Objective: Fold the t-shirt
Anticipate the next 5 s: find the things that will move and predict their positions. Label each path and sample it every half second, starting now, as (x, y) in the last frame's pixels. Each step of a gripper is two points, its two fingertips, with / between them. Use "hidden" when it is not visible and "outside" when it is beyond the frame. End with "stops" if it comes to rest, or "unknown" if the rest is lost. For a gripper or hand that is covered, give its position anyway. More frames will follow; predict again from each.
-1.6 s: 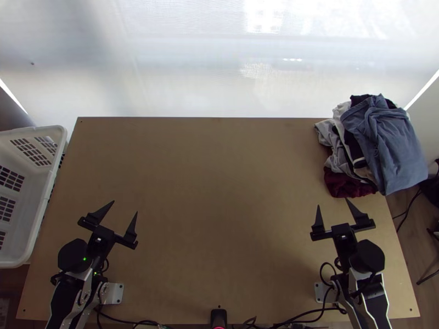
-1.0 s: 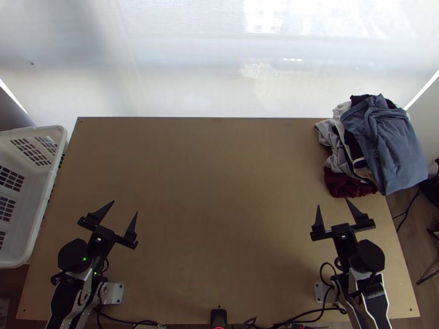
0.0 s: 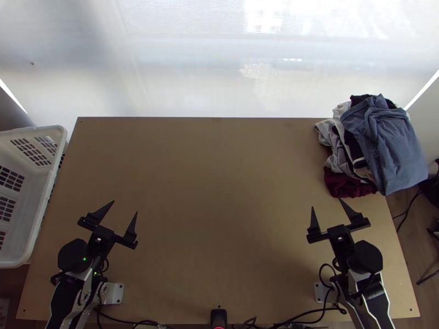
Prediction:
robot's left gripper: (117, 203)/(141, 215) (117, 203)/(140, 215) (117, 203)/(141, 215) (120, 204)/(143, 216) (98, 190)/(126, 199) outside/(35, 159) outside/(2, 170) outside/(22, 185) (24, 190)/(42, 185) (35, 189)/(53, 186) (45, 182)/(56, 181)
robot's right gripper: (310, 207)/(338, 197) (309, 208)/(336, 197) (305, 210)/(332, 198) (302, 212)/(328, 198) (311, 198)/(340, 185) (335, 161)/(372, 148) (351, 133)/(393, 121) (353, 128)/(395, 116) (351, 126)/(392, 113) (350, 129)/(390, 116) (348, 129)/(388, 116)

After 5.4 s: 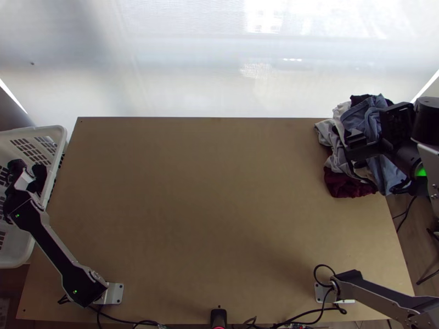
black t-shirt: hidden (43, 186) (33, 182) (29, 162) (91, 162) (126, 191) (156, 203) (177, 208) stops
robot's left gripper: (55, 183)/(55, 183) (43, 184)/(43, 184) (17, 160)/(17, 160) (20, 128)/(20, 128) (105, 129)/(105, 129) (204, 176)/(204, 176) (270, 195)/(270, 195) (298, 206)/(301, 214) (279, 176)/(291, 203) (163, 154)/(176, 176) (116, 166)/(132, 185)
robot's right gripper: (348, 130)/(389, 117) (347, 131)/(386, 118) (345, 137)/(384, 125) (343, 150)/(380, 139) (342, 181)/(377, 171) (345, 200)/(380, 191) (356, 212)/(392, 207) (359, 219)/(395, 217) (357, 220)/(392, 218) (322, 221)/(349, 214) (283, 220)/(303, 207)

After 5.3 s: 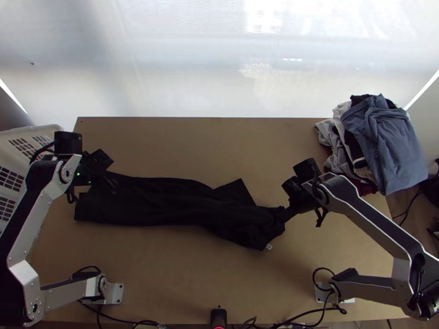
black t-shirt: (180, 208) (180, 208) (180, 208) (180, 207) (180, 207) (181, 206) (183, 205) (184, 211) (192, 227) stops
robot's left gripper: (102, 167)/(118, 185) (93, 170)/(106, 188) (101, 169)/(109, 189) (111, 176)/(111, 177) (106, 178)/(106, 178) (81, 155)/(81, 155) (32, 146)/(32, 146) (60, 201)/(60, 201) (90, 224)/(90, 224) (97, 232)/(97, 232) (97, 234)/(97, 234)
robot's right gripper: (272, 218)/(290, 206) (264, 220)/(279, 209) (263, 223)/(276, 212) (262, 224)/(275, 214) (265, 221)/(266, 220) (274, 201)/(275, 201) (298, 168)/(298, 167) (296, 230)/(296, 229) (291, 274)/(300, 252) (277, 265)/(288, 246) (268, 279)/(275, 257)

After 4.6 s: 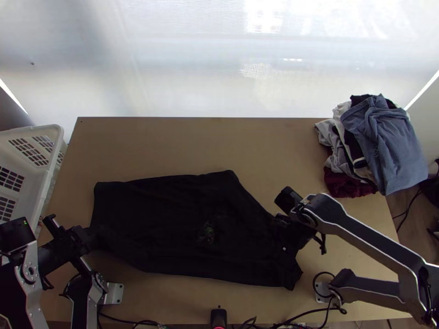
black t-shirt: (194, 230) (194, 229) (194, 229) (192, 224) (189, 207) (194, 177) (201, 179) (200, 211) (211, 227) (227, 233) (204, 225)
robot's left gripper: (97, 233)/(97, 233) (97, 234)/(97, 234) (95, 235)/(95, 235) (87, 225)/(87, 225) (70, 207)/(70, 207) (31, 163)/(31, 163) outside (24, 197)/(24, 197) (2, 215)/(2, 215) outside outside
robot's right gripper: (275, 268)/(285, 248) (267, 279)/(274, 258) (267, 272)/(271, 260) (272, 247)/(272, 247) (293, 209)/(293, 209) (334, 146)/(334, 146) (379, 138)/(379, 138) (395, 180)/(395, 180) (413, 189)/(413, 189) outside (429, 161)/(429, 161)

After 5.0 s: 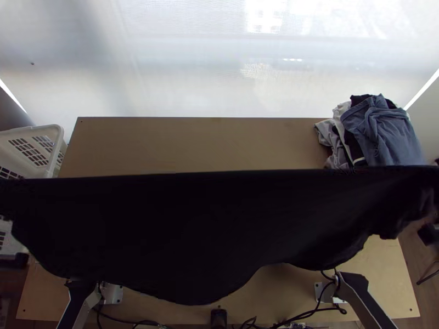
black t-shirt: (204, 225) (201, 194) (200, 183) (201, 180) (202, 176) (202, 176) (203, 182) (203, 189) stops
robot's left gripper: outside (63, 132)/(63, 132) (86, 119)/(86, 119) (96, 106)/(96, 106) (107, 120)/(107, 120) (113, 118)/(113, 118) (125, 132)/(125, 132) (125, 155)/(125, 155) (125, 167)/(126, 167) (126, 175)/(127, 176) (112, 169)/(130, 182)
robot's right gripper: (429, 161)/(429, 161) (344, 131)/(344, 131) (315, 128)/(315, 128) (310, 105)/(310, 105) (300, 119)/(300, 119) (302, 114)/(302, 114) (294, 134)/(294, 134) (298, 151)/(298, 151) (294, 171)/(294, 171) (292, 182)/(292, 182) (285, 194)/(302, 183)

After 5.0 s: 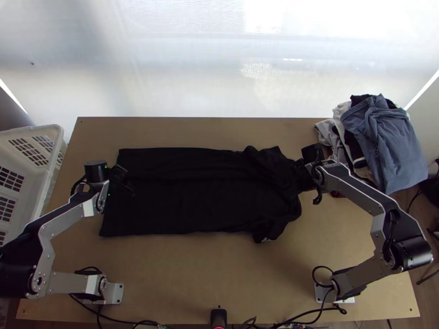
robot's left gripper: (112, 169)/(130, 182) (104, 161)/(124, 175) (122, 208)/(134, 232) (131, 225)/(135, 249) (133, 223)/(136, 245) (134, 217)/(138, 238) (132, 213)/(136, 233) (134, 219)/(134, 221) (124, 212)/(124, 212) (121, 217)/(121, 217) (123, 218)/(123, 218)
robot's right gripper: (285, 194)/(302, 183) (292, 188)/(312, 176) (283, 229)/(298, 209) (287, 242)/(298, 218) (281, 237)/(290, 214) (276, 235)/(285, 212) (272, 229)/(281, 207) (274, 216)/(275, 211) (280, 216)/(280, 215) (286, 227)/(286, 227) (289, 227)/(289, 226)

